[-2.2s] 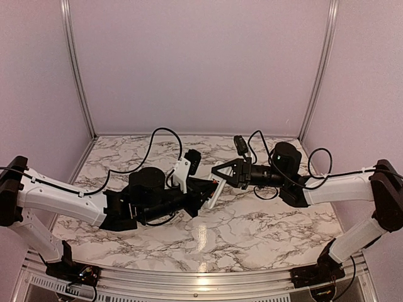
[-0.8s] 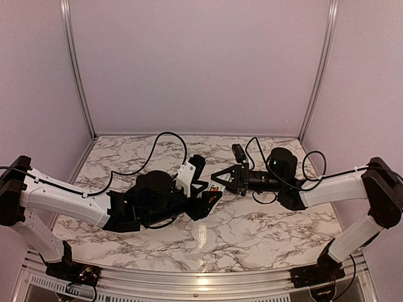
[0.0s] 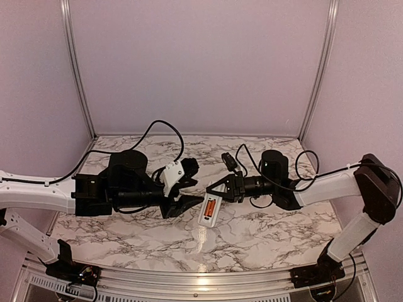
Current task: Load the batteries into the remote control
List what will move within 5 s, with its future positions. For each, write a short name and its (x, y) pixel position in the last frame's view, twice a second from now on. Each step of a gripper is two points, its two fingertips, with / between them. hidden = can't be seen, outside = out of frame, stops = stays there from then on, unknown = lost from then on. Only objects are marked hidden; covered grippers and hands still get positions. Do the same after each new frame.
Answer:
white remote control: (212, 204) (208, 211) (206, 213) (205, 214) (204, 215) (205, 217) (206, 217) (209, 213) (215, 200) (221, 199) (226, 198)
orange battery: (208, 208) (204, 214) (203, 217) (202, 218) (201, 219) (203, 221) (204, 222) hidden (213, 204) (217, 204) (222, 203)
orange battery: (212, 208) (207, 214) (206, 218) (205, 219) (204, 220) (206, 222) (207, 222) hidden (217, 204) (221, 204) (226, 204)
robot's left gripper: (196, 184)/(203, 200) (202, 205)/(203, 216) (206, 206)/(206, 215) (204, 206)/(204, 215) (204, 208)/(205, 216) (206, 213)/(206, 217) (209, 219)/(209, 222) (204, 216)/(205, 221) (179, 175)/(191, 193) (158, 204)/(171, 214) (161, 211)/(173, 220)
robot's right gripper: (207, 190)/(207, 192) (201, 196)/(202, 198) (199, 200)/(200, 201) (197, 200)/(198, 201) (197, 201)/(198, 203) (198, 204)/(199, 205) (198, 205)/(200, 206) (198, 200)/(200, 201) (209, 186)/(210, 187) (222, 184)/(223, 185) (223, 185)/(223, 186)

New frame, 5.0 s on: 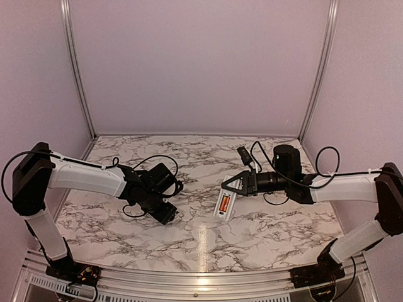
white remote control: (227, 198) (226, 200) (225, 201) (223, 202) (219, 204) (219, 205) stops
orange battery: (223, 203) (223, 205) (222, 206) (219, 206) (215, 208) (214, 209) stops
orange battery: (226, 204) (226, 205) (225, 206) (222, 207) (218, 208) (217, 209) stops
white battery cover: (174, 216) (174, 216) (175, 216) (186, 211) (205, 203) (207, 205) (209, 207) (211, 208) (212, 206) stops
robot's left gripper: (162, 210)/(173, 218) (165, 214)/(174, 221) (167, 216)/(171, 220) (172, 206)/(177, 209) (198, 206)/(203, 210) (204, 210)/(210, 213) (203, 213)/(209, 217) (203, 212)/(209, 215) (206, 209)/(212, 212) stops
robot's right gripper: (223, 185)/(223, 186) (222, 185)/(223, 186) (221, 187)/(222, 188) (222, 192)/(223, 193) (217, 191)/(218, 193) stops

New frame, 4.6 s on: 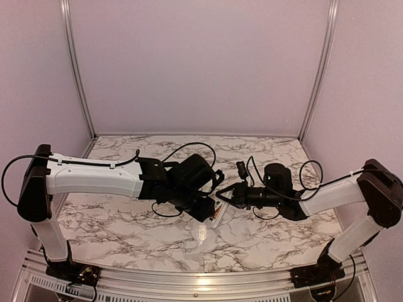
robot's left gripper: (207, 210)/(213, 214) (208, 211)/(213, 214) (208, 212)/(213, 215) (208, 212)/(213, 215) (207, 210)/(213, 213) (206, 213)/(212, 216) (206, 211)/(214, 215) (204, 208)/(216, 214) (202, 206)/(217, 214) (201, 202)/(217, 211) (196, 201)/(213, 208)

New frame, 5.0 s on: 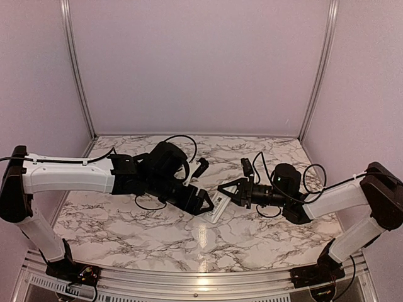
white remote control: (219, 203) (218, 203) (218, 203) (218, 203) (219, 203) (221, 204) (223, 197) (221, 194) (219, 192) (219, 178) (220, 165)
white battery cover: (215, 207) (214, 207) (214, 208) (214, 208) (216, 208) (218, 209) (219, 203) (217, 199) (215, 197) (214, 184) (214, 172)
robot's left gripper: (196, 201)/(213, 208) (203, 200)/(215, 204) (203, 204)/(214, 208) (205, 202)/(214, 205) (202, 207)/(212, 213) (202, 210)/(211, 218) (189, 201)/(206, 215) (204, 197)/(222, 211) (208, 199)/(221, 207) (209, 194)/(219, 201) (218, 178)/(222, 187)
robot's right gripper: (218, 188)/(219, 190) (218, 188)/(218, 190) (218, 187)/(218, 189) (218, 187)/(218, 189) (219, 188)/(219, 191) (219, 191)/(220, 194) (221, 182)/(222, 184) (217, 180)/(219, 182) (217, 176)/(218, 178) (225, 159)/(226, 162) (233, 157)/(221, 145)

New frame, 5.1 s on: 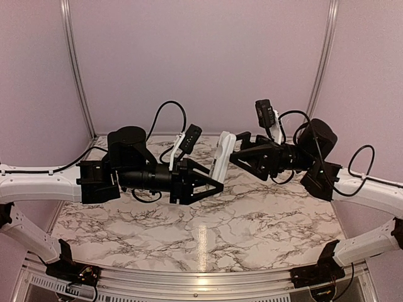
white remote control: (220, 164) (219, 164) (210, 150) (204, 175) (208, 196) (205, 198) stops
robot's left gripper: (219, 178)/(222, 187) (217, 178)/(221, 187) (164, 150)/(179, 156) (133, 160)/(154, 157) (131, 174)/(152, 173) (131, 176)/(152, 174) (127, 177)/(148, 175) (128, 178)/(149, 175) (130, 178)/(150, 176) (129, 177)/(149, 175) (130, 175)/(149, 172)
robot's right gripper: (230, 157)/(219, 145) (217, 161)/(211, 156) (204, 146)/(206, 144) (195, 175)/(204, 171) (200, 201)/(210, 196) (197, 199)/(206, 194) (196, 200)/(206, 195) (198, 202)/(208, 196) (197, 202)/(213, 193) (220, 193)/(237, 185) (220, 198)/(237, 188)

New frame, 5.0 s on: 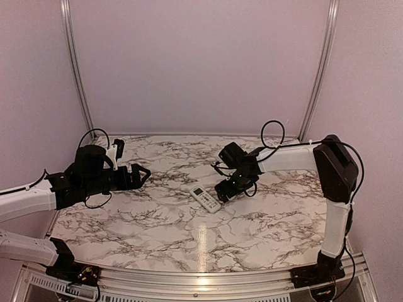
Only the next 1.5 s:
robot's left gripper: (130, 175)/(149, 172) (131, 176)/(151, 173) (134, 167)/(156, 165) (114, 153)/(136, 149)
robot's right gripper: (220, 199)/(237, 189) (208, 209)/(225, 198) (210, 204)/(227, 194) (247, 165)/(265, 163)

